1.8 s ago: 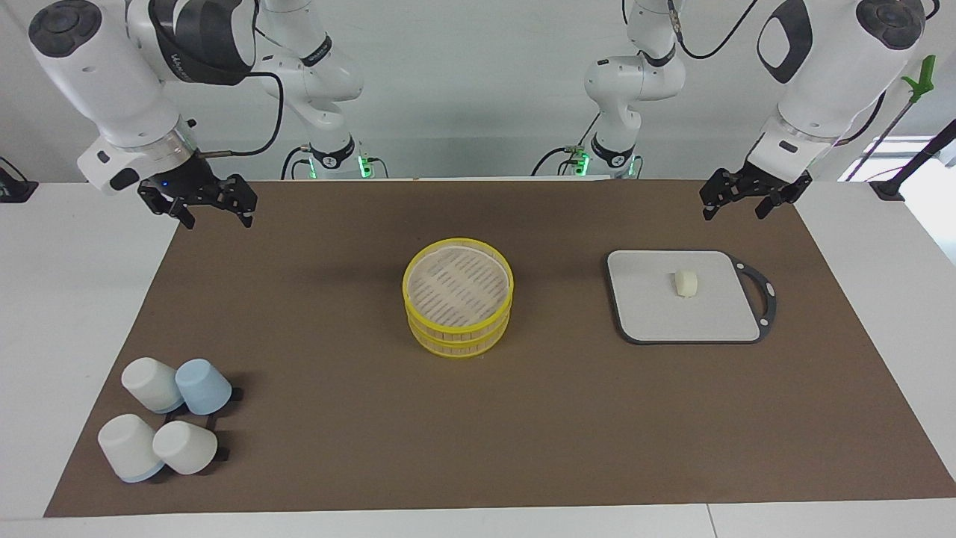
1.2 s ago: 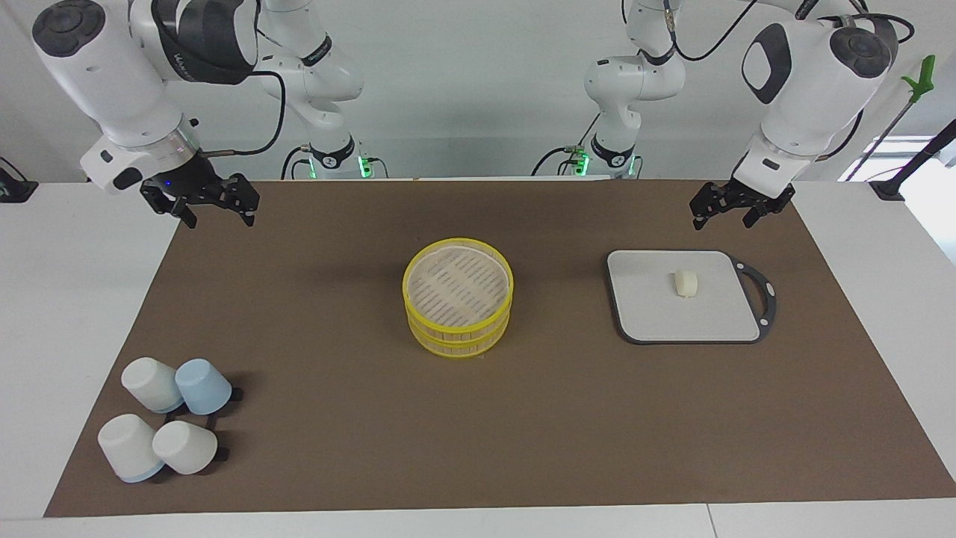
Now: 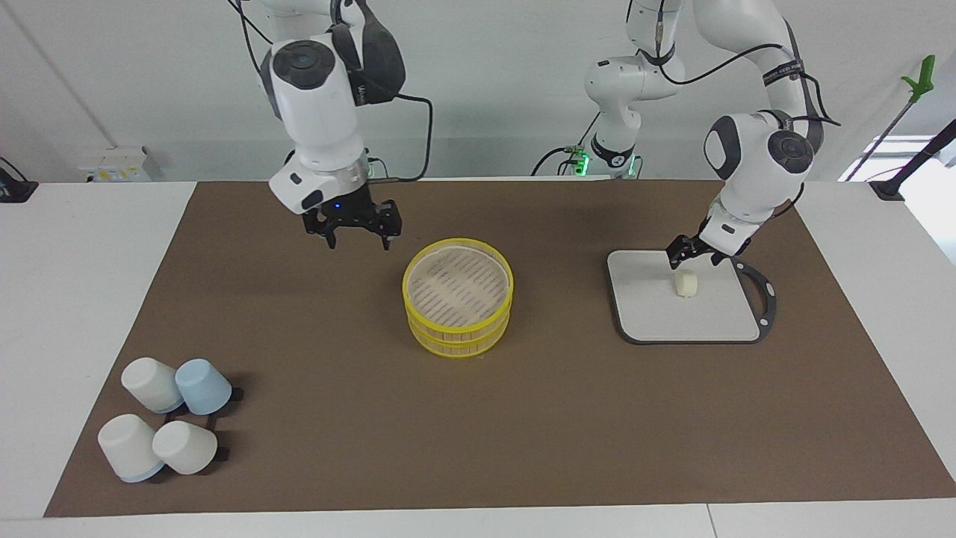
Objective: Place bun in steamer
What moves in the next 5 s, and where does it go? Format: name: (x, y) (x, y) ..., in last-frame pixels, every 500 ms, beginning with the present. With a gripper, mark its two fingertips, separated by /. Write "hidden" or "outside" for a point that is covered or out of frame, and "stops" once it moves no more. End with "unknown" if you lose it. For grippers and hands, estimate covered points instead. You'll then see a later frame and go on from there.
yellow-rimmed steamer lid: (457, 288) (457, 288) (457, 288) (457, 288) (456, 287) (428, 280) (299, 310) (200, 331) (143, 340) (136, 341) (147, 338)
small white bun: (686, 282) (686, 282) (686, 282) (686, 282) (686, 284) (680, 285) (651, 289) (588, 293) (504, 298) (467, 299) (463, 298)
robot's left gripper: (674, 267)/(712, 263) (667, 276)/(704, 272) (671, 282)/(708, 279) (667, 284)/(703, 283) (668, 285)/(700, 284) (677, 286)/(693, 285) (666, 289)/(684, 286) (544, 295)/(562, 288) (466, 301)/(484, 295) (451, 301)/(469, 296) (447, 302)/(468, 295)
robot's right gripper: (336, 246)/(385, 247) (444, 258)/(489, 263) (483, 275)/(526, 280) (491, 277)/(532, 281) (503, 282)/(515, 283) (499, 276)/(504, 276) (387, 288)/(392, 288) (239, 315)/(245, 315) (203, 322)/(209, 321) stops

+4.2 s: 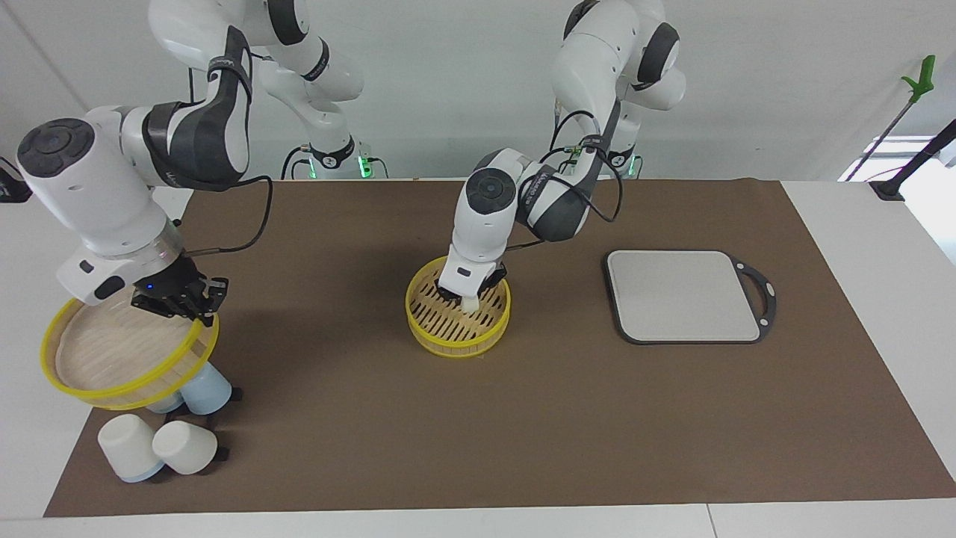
yellow-rimmed steamer lid: (130, 342) (140, 340) (151, 337) (161, 335) (278, 314) (379, 296) (455, 285) stops
robot's left gripper: (456, 303)/(473, 297) (449, 302)/(467, 297) (442, 303)/(475, 293) (473, 316)/(509, 298) (593, 301)/(628, 278) (679, 274)/(718, 260) (707, 241)/(750, 232) (707, 219)/(751, 214) (710, 207)/(755, 205) (702, 204)/(748, 202) (701, 206)/(748, 205)
robot's right gripper: (202, 323)/(208, 322) (193, 321)/(198, 320) (197, 320)/(203, 320) (227, 322)/(232, 321) (384, 303)/(389, 303) (492, 290)/(496, 291) (507, 296)/(512, 297) (507, 303)/(512, 304) (507, 300)/(511, 301) (505, 299)/(512, 300) (449, 284)/(490, 293)

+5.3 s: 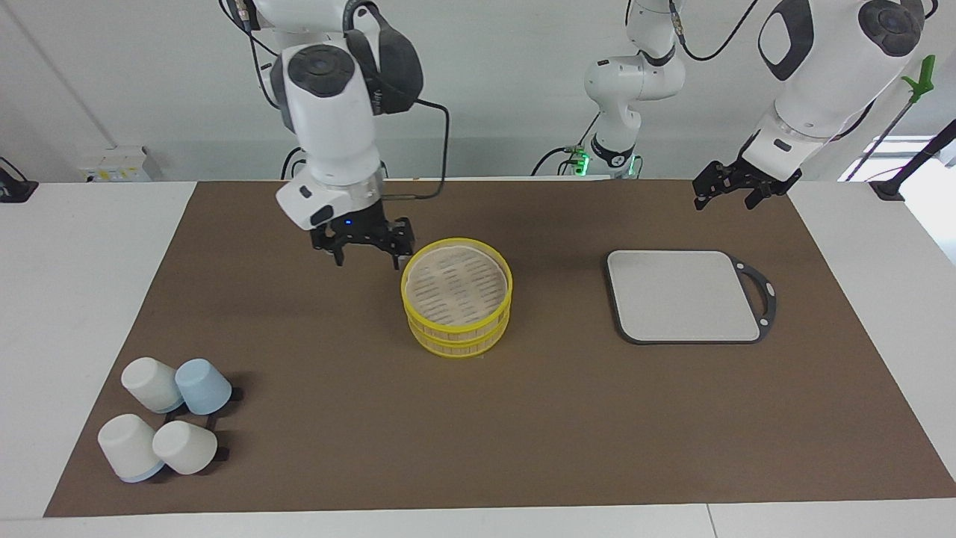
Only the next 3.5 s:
robot's right gripper: (344, 263)/(397, 267) (198, 248)/(256, 241) (198, 231)/(253, 226) stops

